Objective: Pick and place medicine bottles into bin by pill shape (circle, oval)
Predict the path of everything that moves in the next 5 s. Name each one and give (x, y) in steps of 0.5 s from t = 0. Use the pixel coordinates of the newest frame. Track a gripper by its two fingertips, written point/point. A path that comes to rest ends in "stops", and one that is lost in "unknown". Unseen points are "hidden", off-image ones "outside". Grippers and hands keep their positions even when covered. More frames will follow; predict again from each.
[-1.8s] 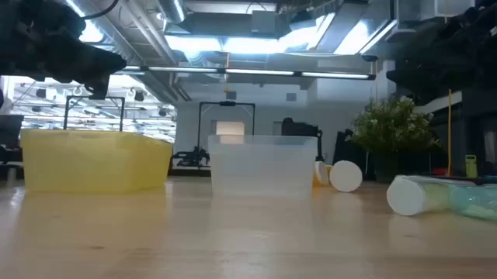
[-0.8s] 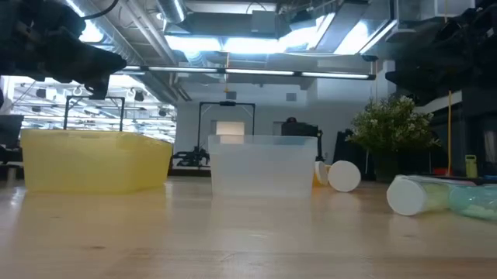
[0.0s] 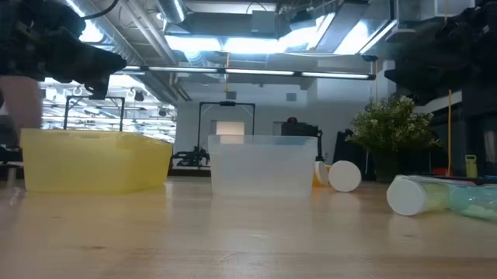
robot's left gripper: (125, 64)/(121, 61) (125, 64)/(122, 61) (125, 64)/(121, 61) (125, 64)/(122, 61) (125, 64)/(122, 61) (125, 64)/(122, 61) (125, 64)/(121, 61) (125, 63)/(121, 61) (125, 62)/(122, 60) (126, 46)/(123, 45) (125, 36)/(122, 33)
robot's right gripper: (397, 56)/(384, 74) (394, 42)/(382, 64) (388, 35)/(385, 58) (387, 39)/(386, 59) (382, 61)/(383, 77) (382, 60)/(383, 76) (386, 60)/(380, 80) (375, 101)/(378, 115) (372, 138)/(380, 148) (392, 168)/(393, 178) (378, 97)/(372, 117)

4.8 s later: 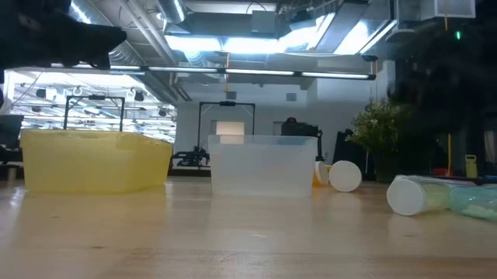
robot's left gripper: (125, 36)/(122, 34) (125, 37)/(122, 34) (125, 37)/(122, 34) (125, 37)/(122, 34) (125, 37)/(122, 34) (125, 37)/(122, 34) (127, 39)/(124, 36) (127, 40)/(124, 37) (127, 40)/(124, 37) (128, 49)/(124, 46) (128, 48)/(124, 45)
robot's right gripper: (394, 130)/(386, 150) (374, 98)/(382, 114) (369, 131)/(387, 141) (368, 154)/(387, 161) (372, 155)/(390, 163) (358, 148)/(376, 158) (347, 144)/(369, 156) (348, 148)/(359, 154) (368, 148)/(343, 144) (359, 171)/(333, 161) (361, 192)/(336, 181)

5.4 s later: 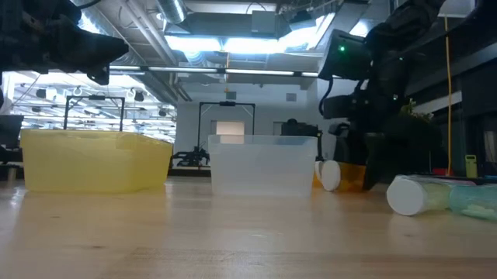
orange pill bottle: (344, 177) (349, 159) (291, 80) (211, 83) (154, 117) (113, 172) (97, 173) stops
robot's left gripper: (127, 48)/(124, 45) (128, 48)/(124, 45) (127, 48)/(124, 45) (127, 48)/(124, 45) (127, 48)/(124, 45) (128, 48)/(124, 46) (115, 91)/(112, 88) (107, 114)/(105, 111) (108, 123)/(106, 120) stops
robot's right gripper: (365, 190)/(351, 186) (362, 166)/(355, 166) (292, 86)/(291, 89) (213, 81)/(216, 88) (138, 97)/(148, 104) (130, 87)/(146, 100) (162, 68)/(177, 83) (316, 55)/(323, 64) (372, 41)/(377, 50) (420, 95)/(429, 102) (426, 84)/(439, 97)

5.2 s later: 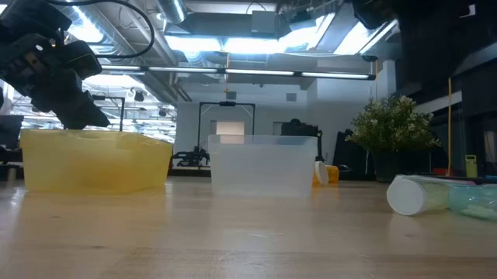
pink pill bottle: (436, 190) (436, 190) (436, 190) (436, 190) (436, 190) (432, 188) (389, 160) (300, 100) (273, 126) (264, 181) (262, 181)
robot's right gripper: (415, 83)/(430, 97) (420, 103)/(439, 113) (456, 134)/(467, 128) (445, 116)/(453, 118) (439, 177)/(458, 186) (441, 209)/(457, 210) (382, 170)/(390, 171) (277, 95)/(283, 100) (268, 93)/(279, 100) (277, 102)/(287, 110) (313, 93)/(322, 106)

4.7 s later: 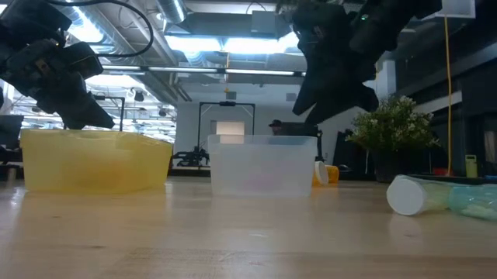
light blue pill bottle: (474, 201) (474, 201) (474, 201) (474, 201) (474, 201) (474, 201) (464, 199) (439, 193) (430, 190) (421, 187) (416, 190)
pale yellow pill bottle: (420, 195) (420, 195) (420, 195) (420, 195) (420, 195) (420, 195) (418, 195) (413, 194) (406, 195) (398, 195) (398, 195)
robot's right gripper: (296, 114)/(306, 125) (348, 94)/(356, 107) (423, 89)/(427, 107) (441, 88)/(436, 106) (428, 75)/(427, 100) (429, 70)/(427, 103) (426, 126)/(430, 145) (417, 192)/(425, 193) (424, 194)/(430, 192) (406, 183)/(409, 182) (357, 109)/(357, 109)

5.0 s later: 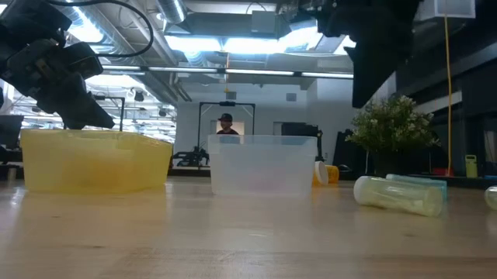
light blue pill bottle: (416, 190) (416, 190) (416, 190) (416, 190) (416, 190) (416, 190) (369, 148) (306, 167) (268, 179) stops
robot's right gripper: (357, 109)/(357, 109) (408, 106)/(412, 102) (442, 105)/(455, 102) (413, 140)/(422, 143) (421, 191)/(426, 186) (416, 203)/(420, 199) (352, 136)/(357, 134) (274, 109)/(282, 110) (283, 92)/(298, 97) (386, 101)/(401, 116) (398, 182)/(414, 187)

